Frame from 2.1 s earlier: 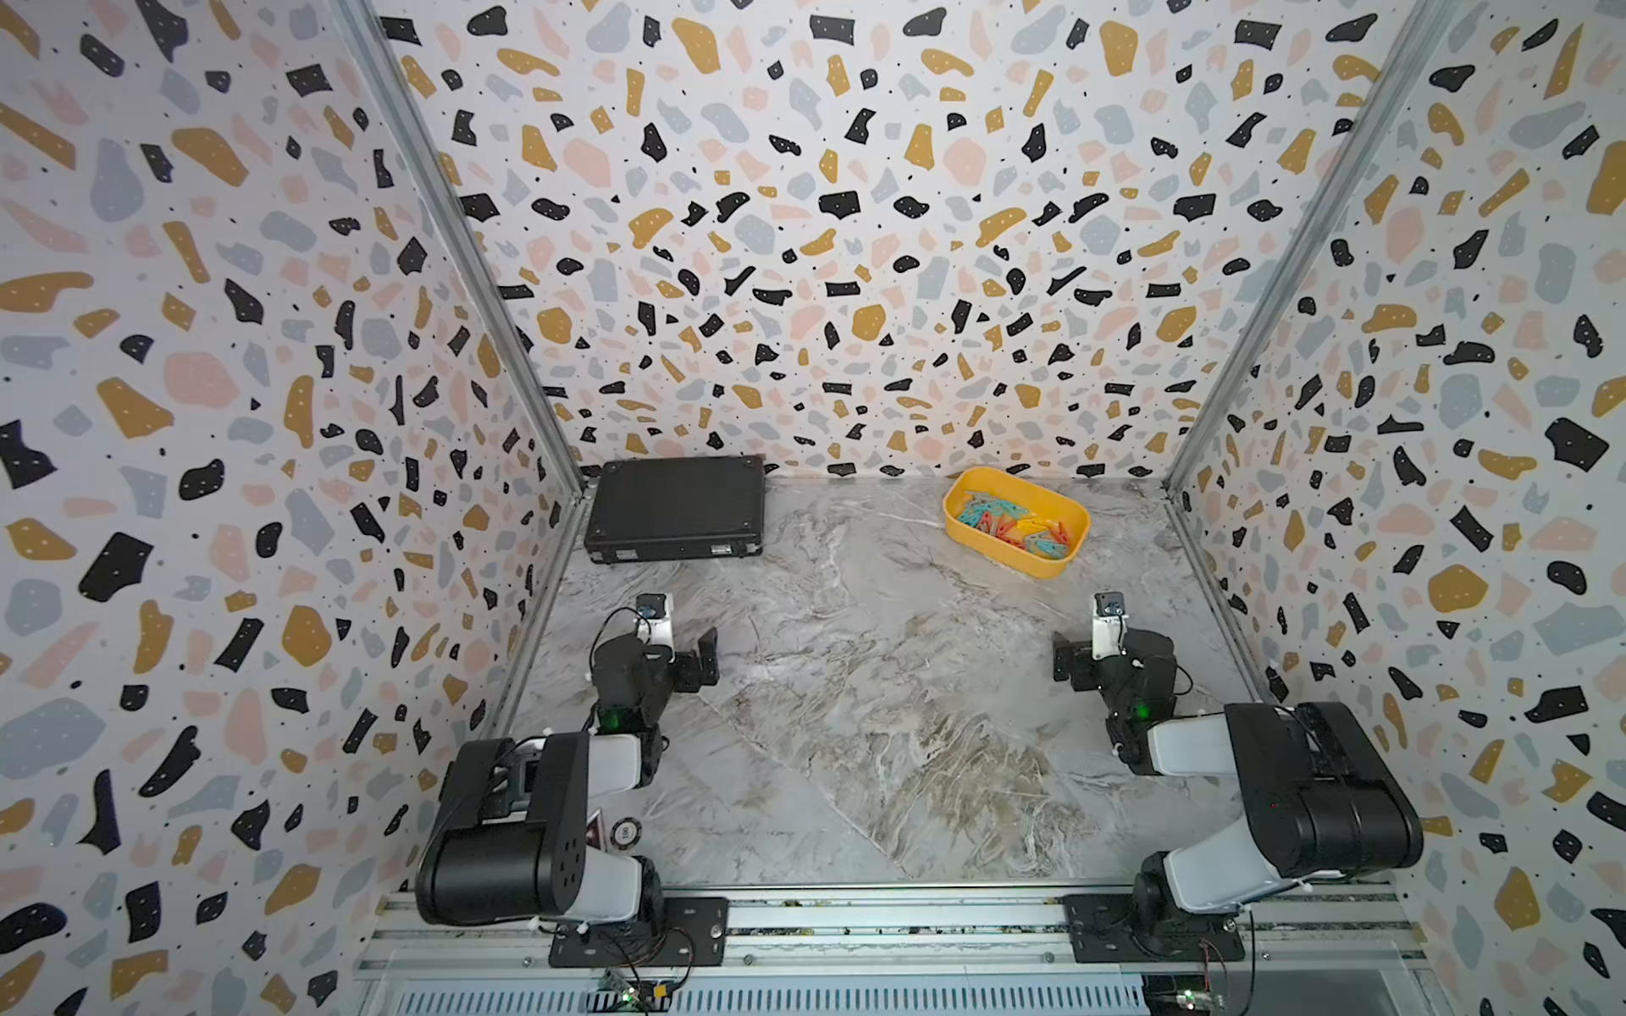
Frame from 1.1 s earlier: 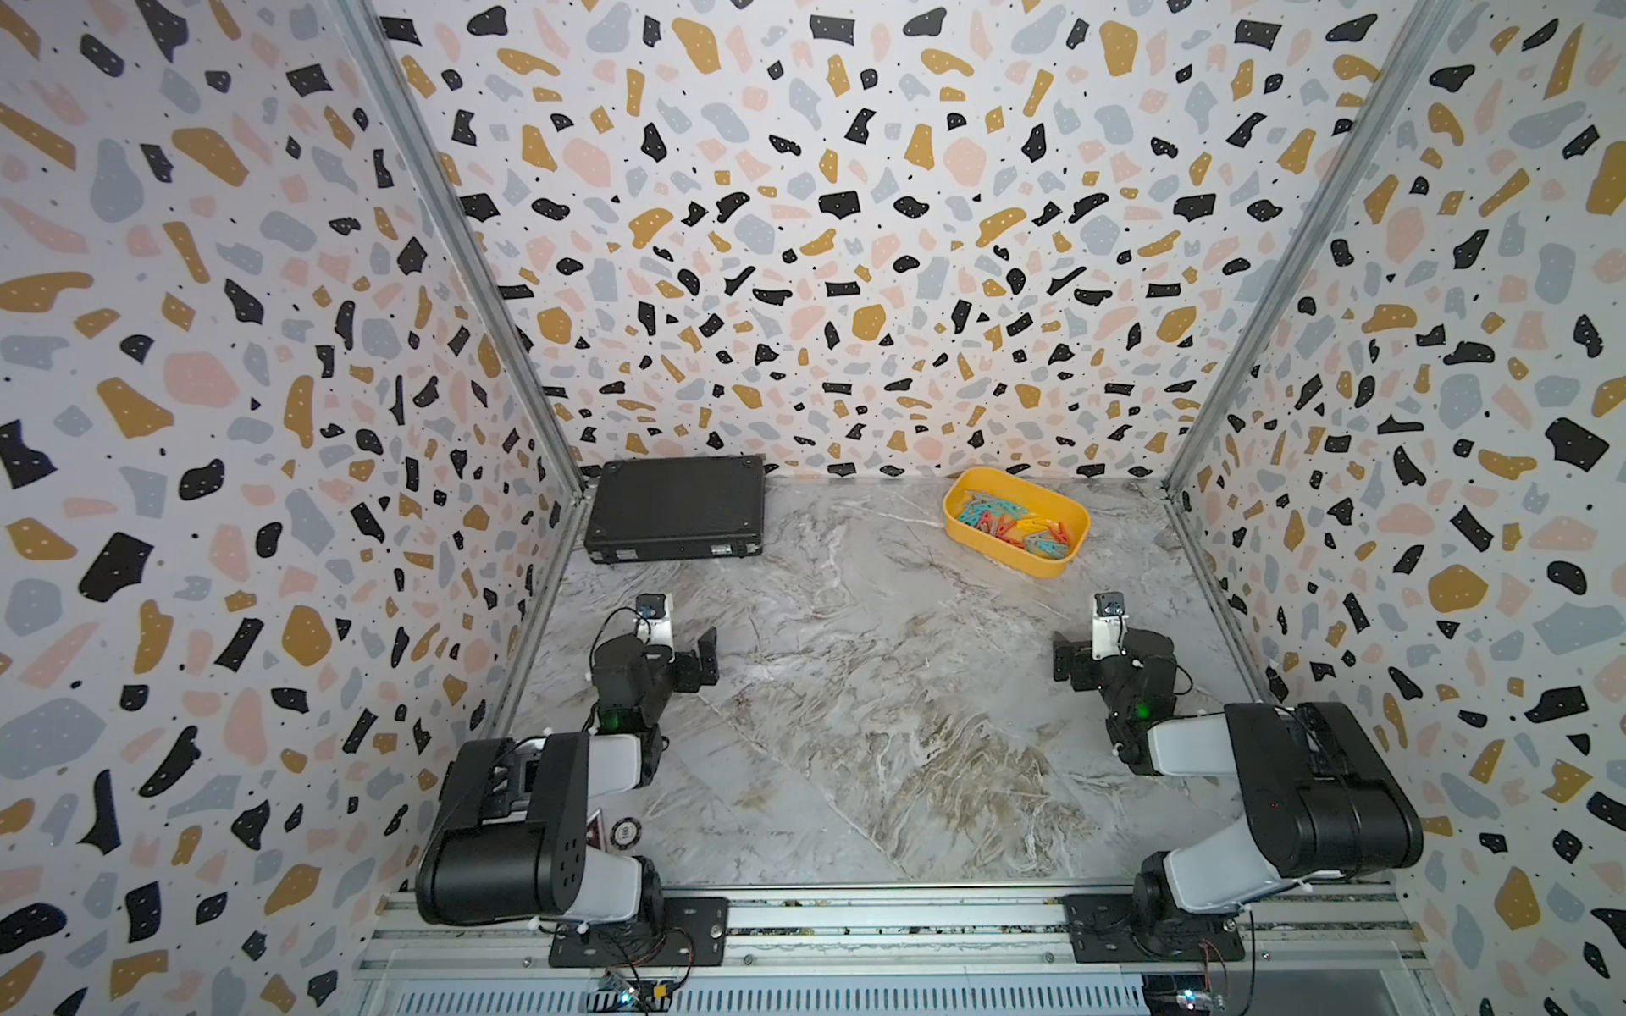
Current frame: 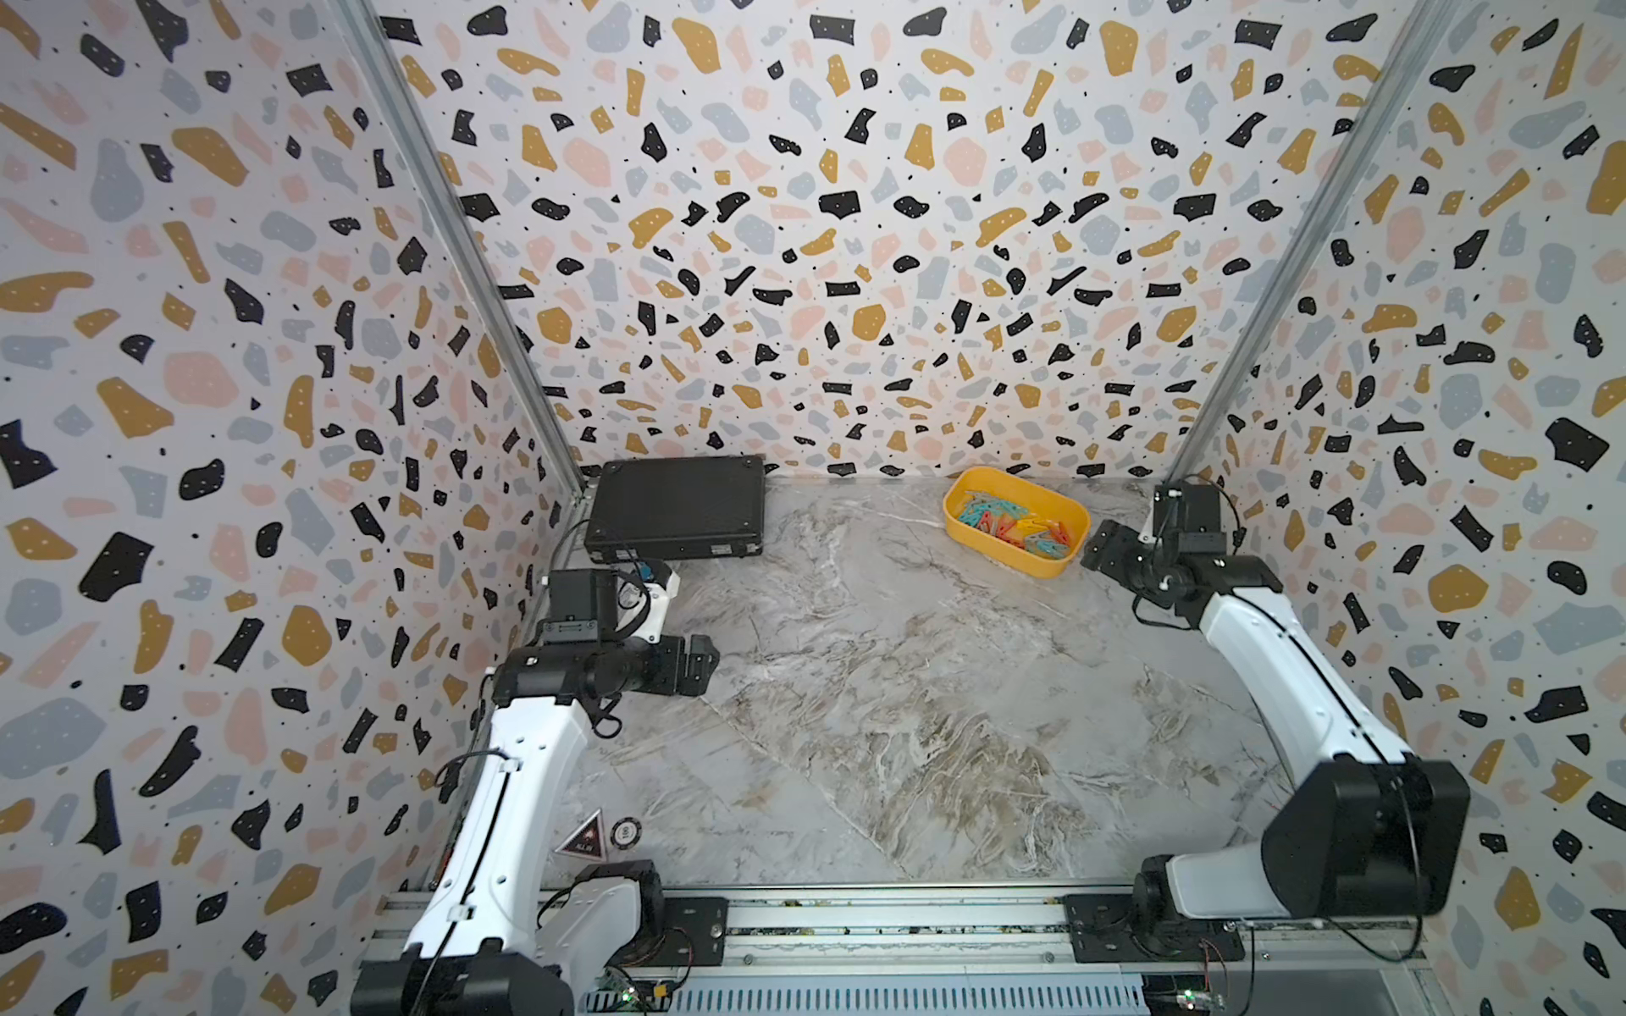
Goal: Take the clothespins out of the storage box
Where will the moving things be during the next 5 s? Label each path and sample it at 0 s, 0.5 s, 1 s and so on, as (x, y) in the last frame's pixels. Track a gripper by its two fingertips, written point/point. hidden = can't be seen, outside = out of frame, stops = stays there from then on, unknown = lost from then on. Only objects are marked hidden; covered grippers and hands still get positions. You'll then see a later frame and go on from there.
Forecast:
yellow storage box: (1016, 521) (1016, 521) (1016, 521) (1013, 526) (982, 569) (908, 670) (860, 757) (836, 785) stops
red clothespin: (1057, 533) (1057, 533) (1057, 533) (1054, 536) (1024, 567) (935, 656) (885, 727) (859, 744) (859, 744) (859, 744) hidden
grey clothespin: (1037, 531) (1037, 531) (1037, 531) (1034, 535) (1005, 570) (921, 665) (872, 741) (846, 762) stops
teal clothespin: (1044, 544) (1044, 544) (1044, 544) (1042, 548) (1015, 585) (932, 678) (889, 753) (869, 770) stops
right gripper: (1095, 533)/(1085, 556) (1087, 526)/(1077, 546) (1076, 522)/(1071, 542) (1071, 531)/(1074, 546) (1050, 563)/(1056, 575) (986, 654)/(994, 664) (939, 719)/(950, 727) (911, 727)/(922, 737) (912, 707)/(930, 723) (872, 759)/(892, 774) (844, 755)/(864, 767)

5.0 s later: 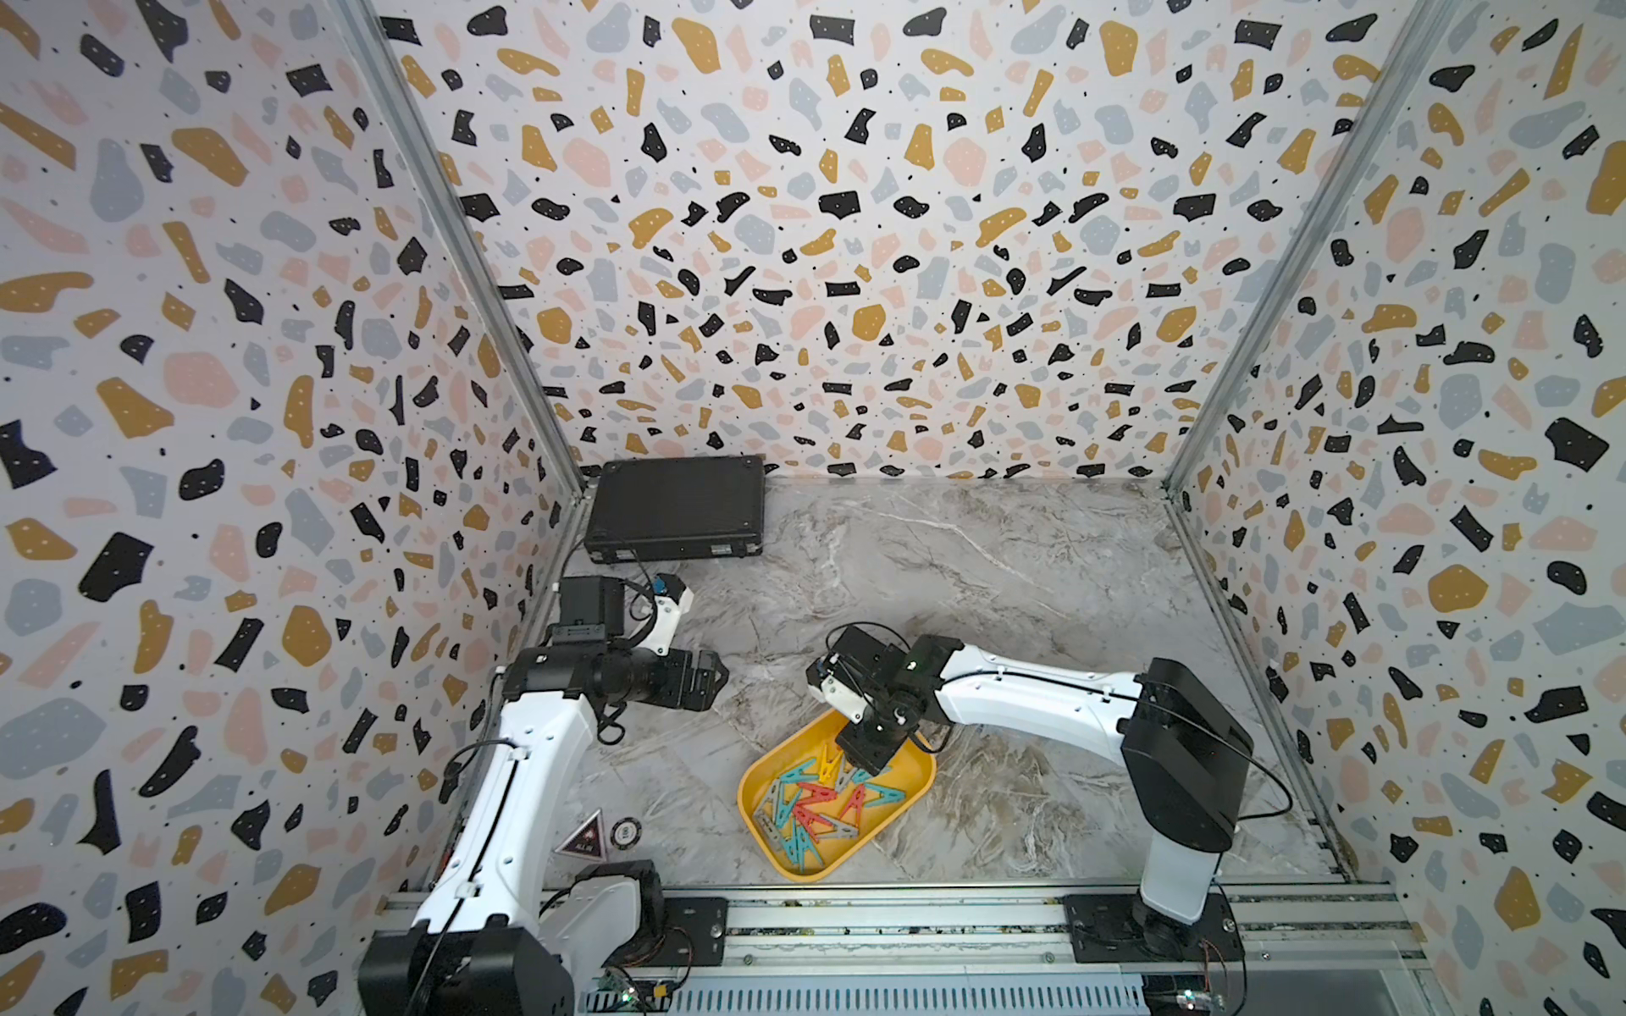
right gripper: (844, 754)/(864, 767) (844, 757)/(864, 767) (843, 755)/(863, 765) (842, 752)/(862, 762) (848, 750)/(866, 761) (854, 745)/(874, 758) (854, 751)/(874, 764) (859, 754)/(872, 763) (869, 742)/(879, 750) (898, 698)/(908, 704) (938, 638)/(948, 642)

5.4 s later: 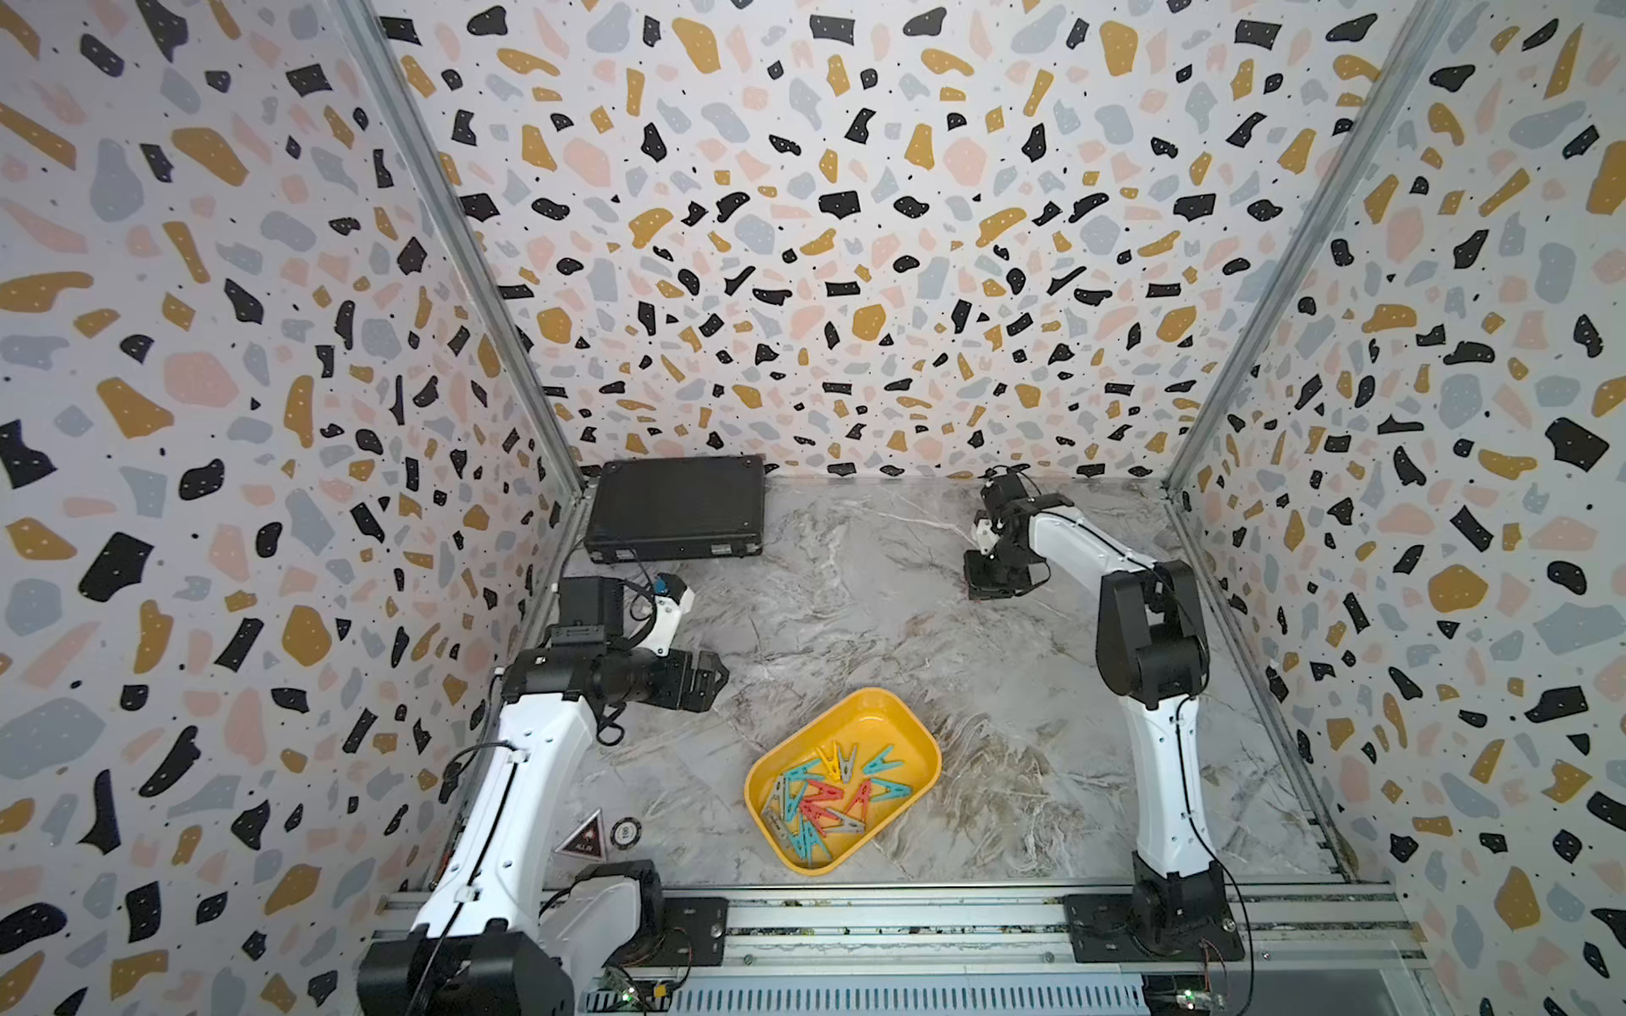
right gripper: (971, 589)/(981, 592) (968, 575)/(980, 578) (967, 579)/(985, 585) (918, 667)/(936, 675) (856, 739)/(874, 749) stops

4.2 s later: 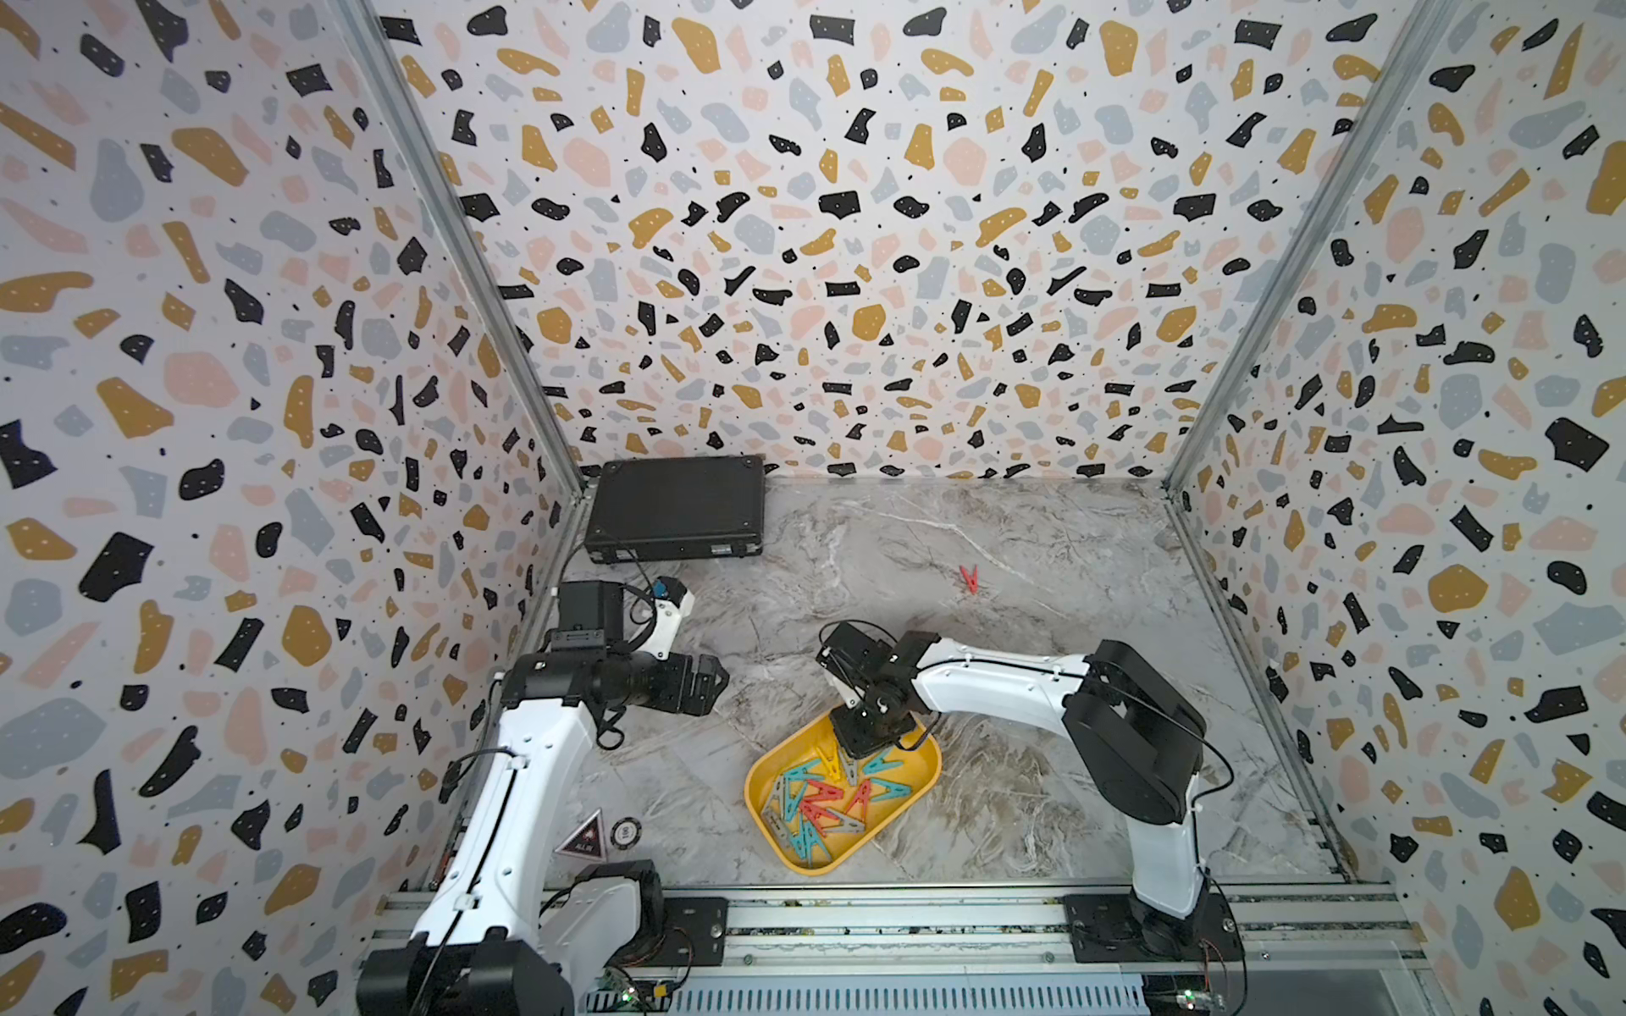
grey clothespin: (846, 762) (855, 764) (864, 750) (901, 703) (1005, 636) (1017, 607) (1009, 594) (1000, 584) (999, 582) hidden hidden
right gripper: (841, 747)/(859, 757) (848, 753)/(859, 755) (855, 738)/(865, 738) (893, 690)/(903, 690) (995, 623)/(1005, 623) (1009, 596)/(1019, 596) (1004, 583)/(1015, 584) (997, 571)/(1010, 574) (1012, 537)/(1028, 543) (977, 609)/(996, 618) (917, 708)/(937, 718)

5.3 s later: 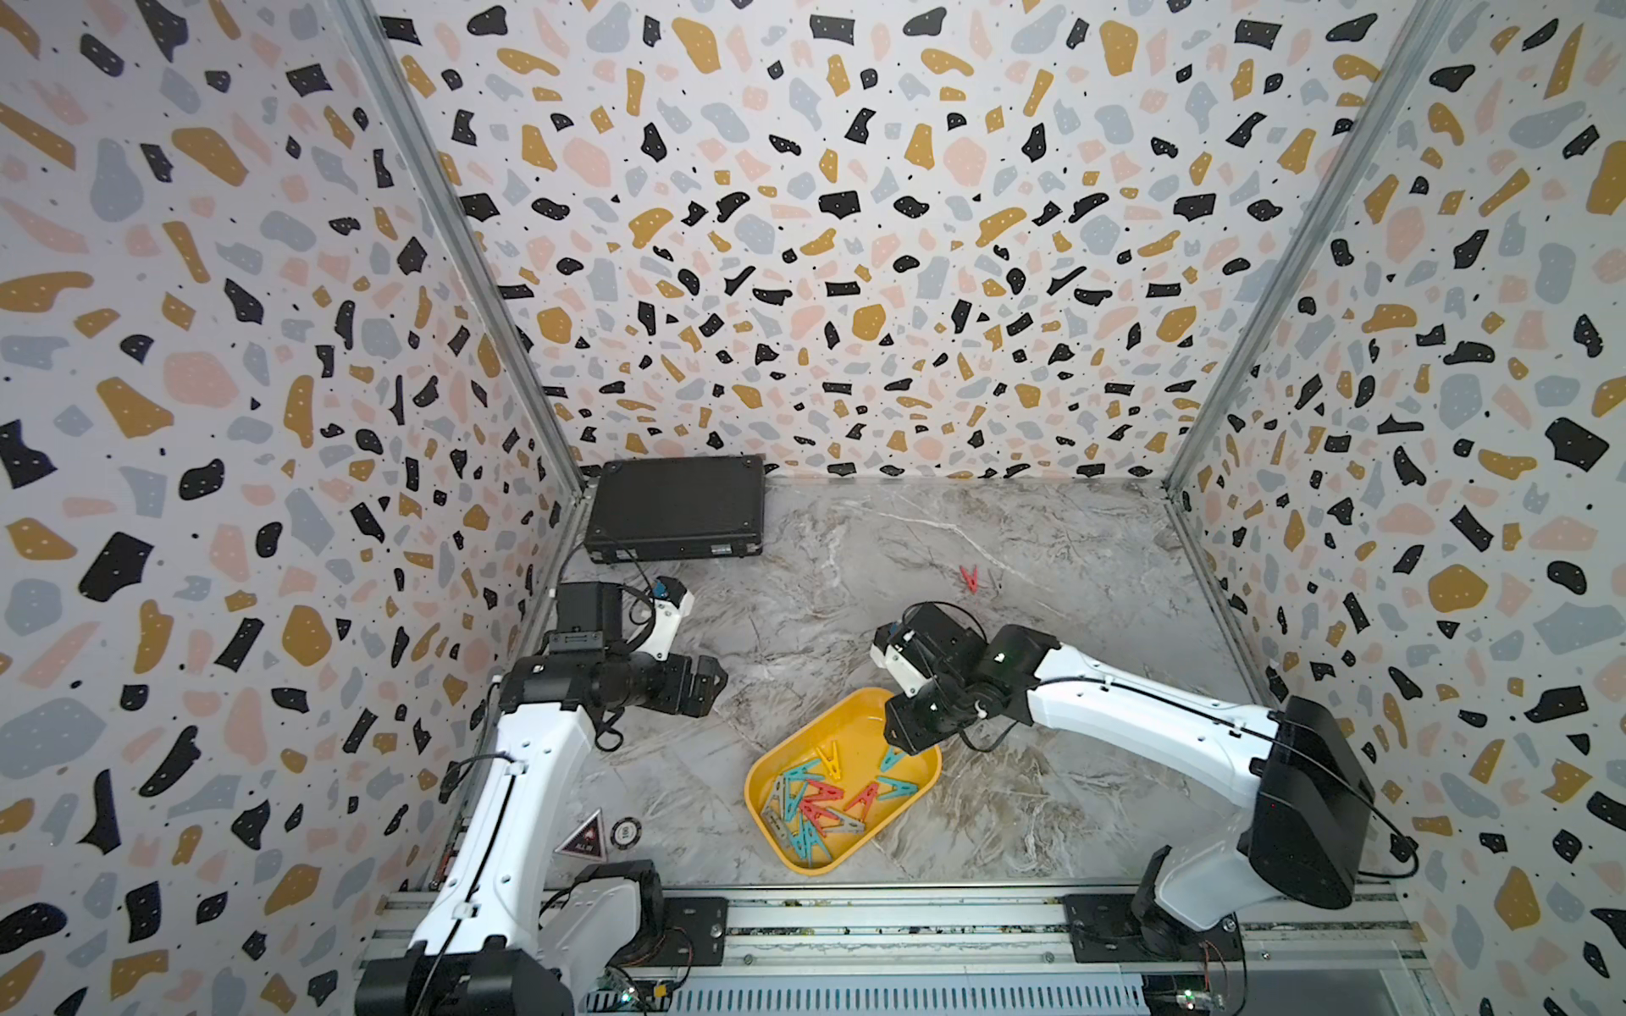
teal clothespin: (892, 757) hidden hidden hidden hidden hidden hidden (994, 663) (1036, 632) (1033, 591) (1030, 588)
right gripper: (887, 742)/(907, 752) (871, 759)/(889, 767) (870, 757)/(888, 765) (866, 760)/(883, 767) (866, 762)/(877, 762) (866, 749)/(877, 749) (910, 704)/(920, 704) (980, 656)/(990, 656) (1026, 620)/(1037, 620) (1026, 581)/(1036, 581) (1023, 580)/(1033, 580)

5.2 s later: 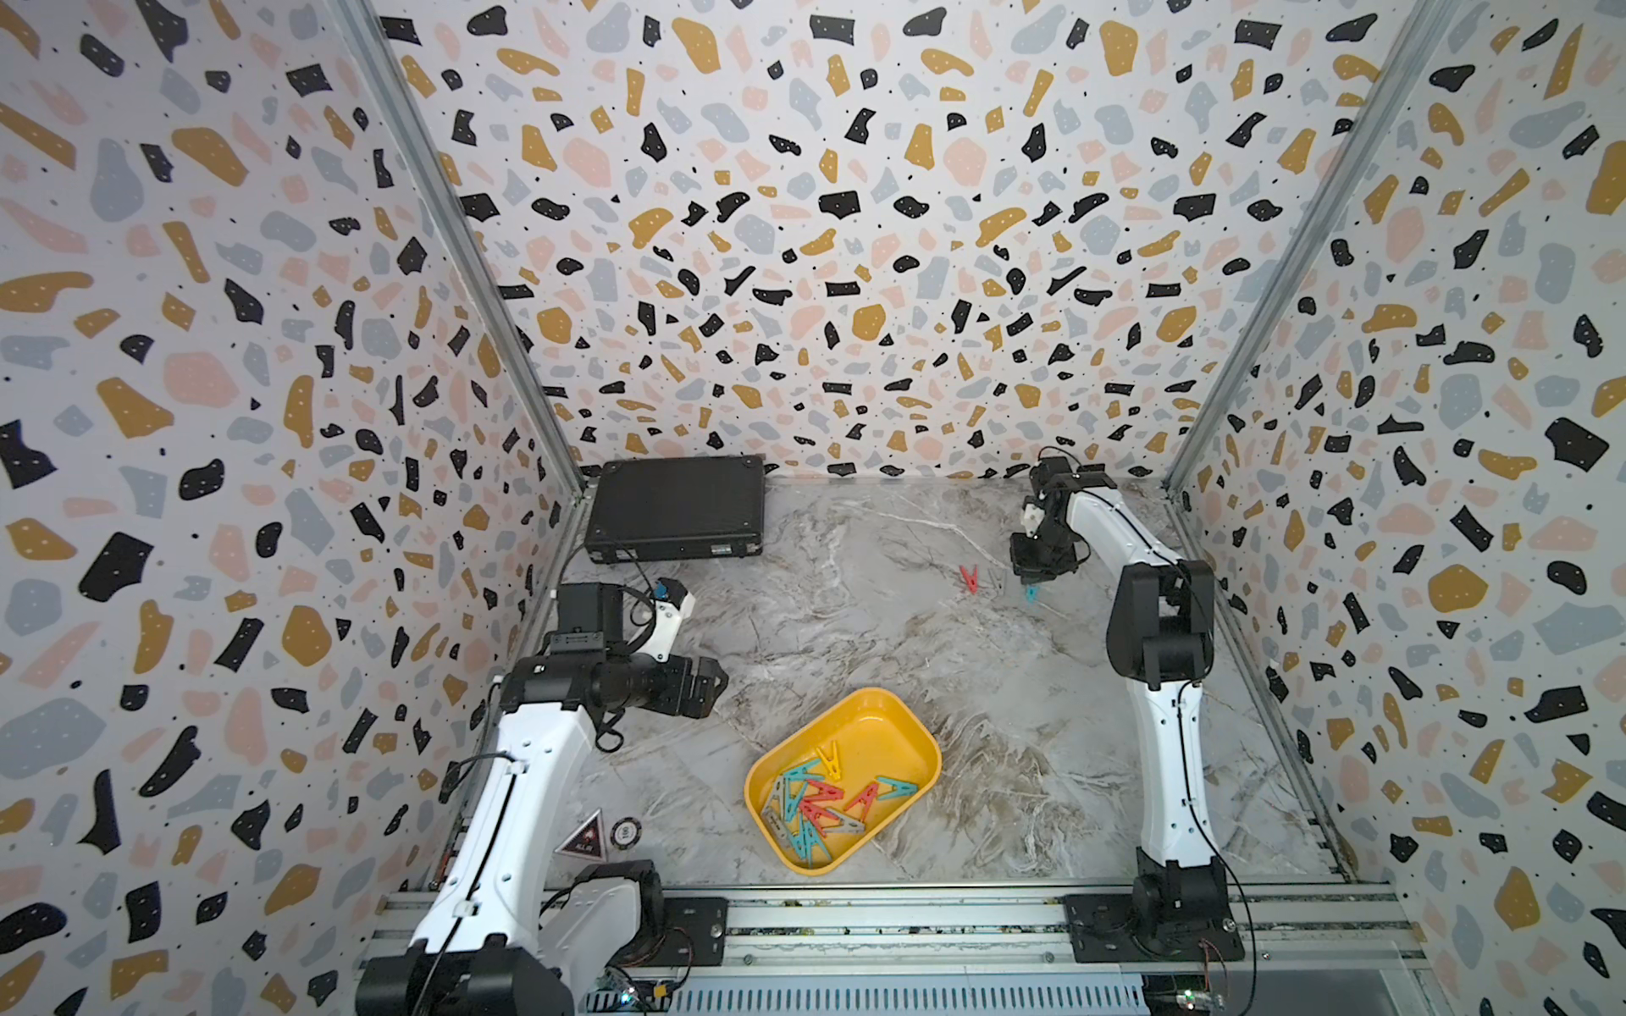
right gripper: (1021, 579)/(1032, 579) (1018, 571)/(1033, 572) (1014, 560)/(1034, 562) (1018, 536)/(1038, 541) (953, 639)/(973, 651) (879, 735)/(899, 747) (836, 771)/(854, 784) (825, 771)/(843, 784) stops

